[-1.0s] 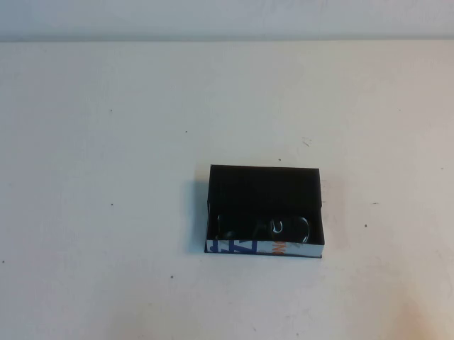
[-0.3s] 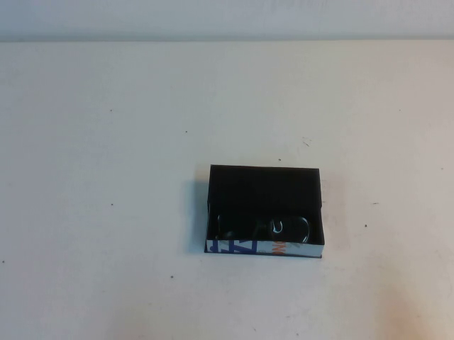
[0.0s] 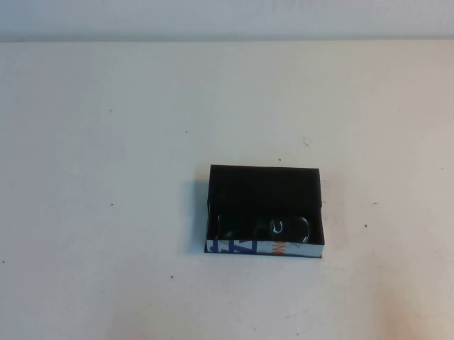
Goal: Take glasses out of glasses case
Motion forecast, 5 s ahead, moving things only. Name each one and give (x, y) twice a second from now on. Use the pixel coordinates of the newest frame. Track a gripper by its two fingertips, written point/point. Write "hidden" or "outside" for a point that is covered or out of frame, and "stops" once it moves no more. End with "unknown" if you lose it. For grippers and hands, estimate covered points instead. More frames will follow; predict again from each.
black-framed glasses: (263, 229) (263, 229) (263, 229) (263, 231) (264, 232) (264, 234) (265, 237) (266, 236) (266, 235) (318, 239) (371, 243)
robot's right gripper: outside outside outside outside (391, 199)/(391, 199) (314, 207)/(314, 207) (274, 229)/(277, 207) (269, 235)/(272, 213) (267, 234)/(269, 224) (326, 174)/(330, 171) (413, 224)/(418, 224)

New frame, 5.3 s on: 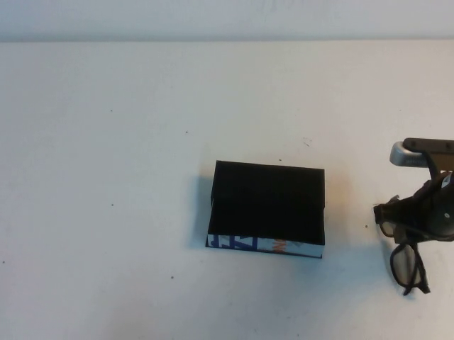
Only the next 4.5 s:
robot's right gripper: (406, 237)/(416, 238) (412, 198)/(425, 198) outside outside outside outside outside outside outside outside

